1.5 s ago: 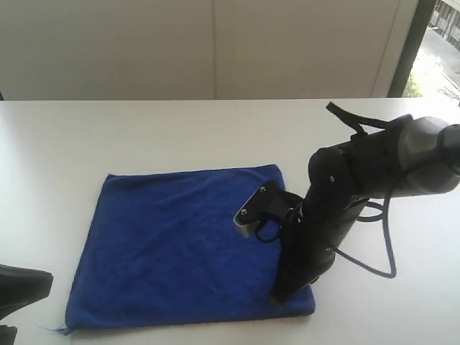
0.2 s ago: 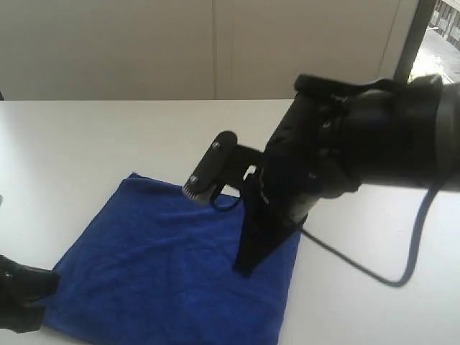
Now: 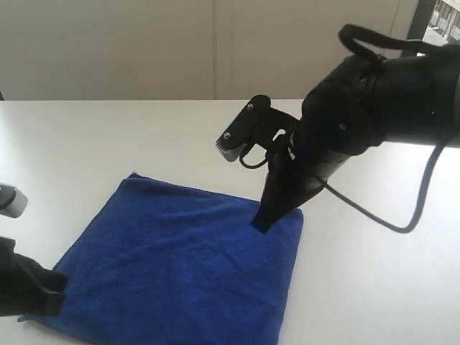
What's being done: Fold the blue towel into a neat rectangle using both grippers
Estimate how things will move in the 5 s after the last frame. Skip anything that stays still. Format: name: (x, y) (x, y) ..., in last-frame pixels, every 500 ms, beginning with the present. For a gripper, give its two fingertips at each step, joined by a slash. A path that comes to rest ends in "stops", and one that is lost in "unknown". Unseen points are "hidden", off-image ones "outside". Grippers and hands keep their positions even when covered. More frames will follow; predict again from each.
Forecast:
blue towel: (180, 270) (180, 270) (180, 270) (184, 259) (188, 248) (213, 237) (245, 229) (269, 231) stops
robot's left gripper: (61, 283)/(63, 284) (75, 260)/(77, 261) (38, 230)/(41, 230) (35, 228)/(38, 228) (35, 228)/(38, 228) (35, 228)/(38, 228) (37, 232)/(40, 233) (38, 237)/(41, 238) (46, 211)/(49, 212) (152, 204)/(155, 205) (200, 241)/(202, 242)
robot's right gripper: (277, 194)/(277, 194) (191, 187)/(191, 187) (156, 192)/(156, 192) (164, 195)/(164, 195) (186, 179)/(186, 179) (227, 174)/(227, 174) (271, 173)/(271, 173) (301, 178)/(301, 178) (321, 120)/(321, 120) (352, 157)/(352, 157) (333, 241)/(333, 241)

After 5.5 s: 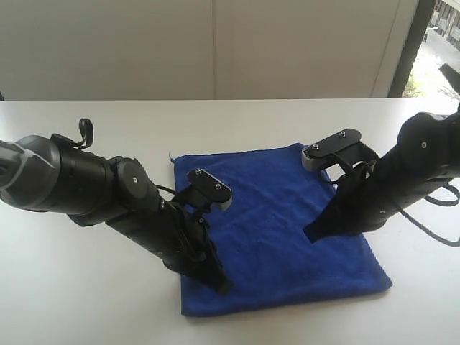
blue towel: (269, 231) (268, 234) (247, 249) (238, 255) (231, 259) stops
robot's left gripper: (219, 273)/(221, 275) (215, 282)/(217, 283) (179, 294)/(180, 296) (162, 300)/(164, 302) (176, 265)/(178, 267) (178, 266)/(180, 268) (178, 266)/(180, 268) (178, 266)/(180, 268) (175, 284)/(177, 286) stops
robot's right gripper: (329, 229)/(329, 229) (327, 216)/(327, 216) (327, 216)/(327, 216) (322, 190)/(323, 190) (309, 157)/(309, 157) (295, 174)/(295, 174) (269, 177)/(269, 177) (270, 163)/(270, 163) (291, 171)/(291, 171) (271, 183)/(271, 183) (268, 179)/(268, 179)

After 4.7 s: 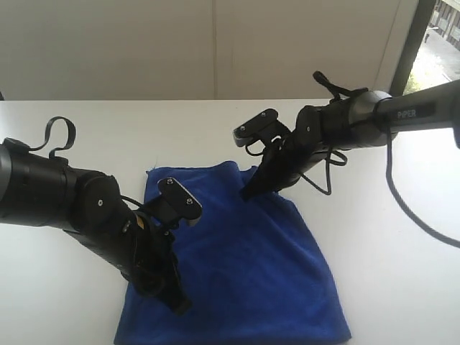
robot's right gripper: (261, 186)/(261, 186) (279, 176)/(279, 176) (290, 176)/(291, 176) (299, 160)/(299, 160) (273, 165)/(273, 165) (272, 181)/(291, 170) (252, 184)/(272, 172) (261, 174)/(280, 163) (281, 172)/(298, 164) (263, 181)/(281, 172) (247, 189)/(263, 178)

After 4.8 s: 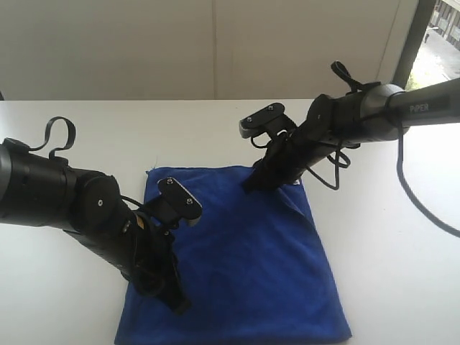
robot's left gripper: (175, 284)/(177, 286) (175, 284)/(177, 286) (175, 284)/(177, 286) (175, 284)/(177, 286) (175, 284)/(177, 286) (175, 284)/(177, 286) (186, 224)/(188, 226) outside (127, 315)/outside (129, 320)/outside (130, 323)/outside
robot's right gripper: (251, 187)/(268, 177) (251, 185)/(259, 180) (264, 176)/(267, 174) (282, 166)/(286, 163) (277, 171)/(293, 160) (290, 162)/(307, 151) (305, 105)/(323, 88) (321, 239)/(325, 213) (328, 307)/(322, 260) (327, 325)/(318, 283) outside/(319, 310)

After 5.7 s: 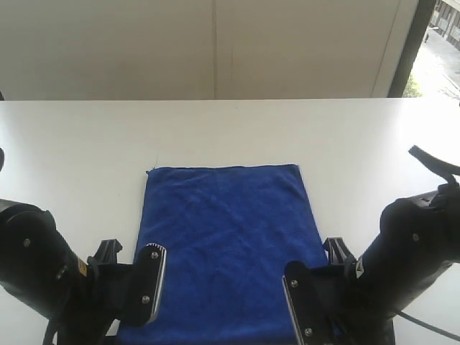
blue towel: (231, 259) (231, 259) (228, 259) (225, 258) (222, 250) (222, 239) (219, 232) (220, 224) (223, 218) (222, 212) (221, 205)
robot's left gripper: (129, 318)/outside (129, 320)/outside (129, 338)/outside (124, 339)/outside (136, 304)/(136, 312) (136, 276)/(137, 283) (133, 252)/(134, 259) (134, 225)/(136, 231) (146, 208)/(148, 214) (143, 184)/(145, 189) (147, 185)/(149, 190)
robot's right gripper: outside/(322, 318) outside/(322, 319) (329, 343)/(324, 327) (328, 317)/(327, 316) (320, 278)/(320, 277) (313, 250)/(313, 248) (292, 225)/(292, 224) (294, 198)/(295, 197) (289, 185)/(289, 184) (281, 173)/(282, 172) (284, 164)/(284, 164)

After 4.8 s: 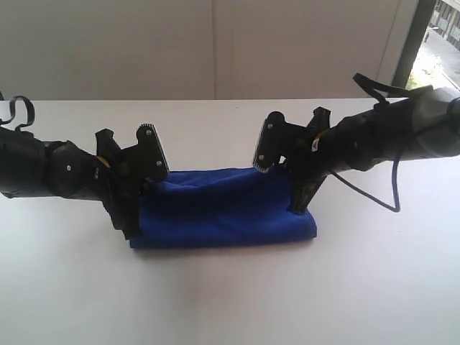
blue towel: (221, 209) (220, 202) (218, 199) (217, 197) (217, 197) (217, 197) (218, 199) (222, 205) stops
robot's left gripper: (150, 186)/(152, 191) (148, 174)/(150, 178) (154, 172)/(156, 176) (152, 168)/(158, 180) (138, 126)/(160, 162) (161, 163)/(162, 165) (173, 201)/(175, 202) (174, 215)/(175, 217) (169, 212)/(170, 214) (151, 236)/(152, 238) (153, 217)/(154, 219)
robot's right gripper: (285, 170)/(285, 169) (280, 162)/(280, 161) (282, 165)/(283, 164) (280, 175)/(283, 166) (274, 164)/(288, 133) (296, 157)/(296, 157) (280, 222)/(280, 221) (289, 228)/(289, 228) (287, 189)/(287, 189) (281, 174)/(281, 174) (280, 171)/(280, 171)

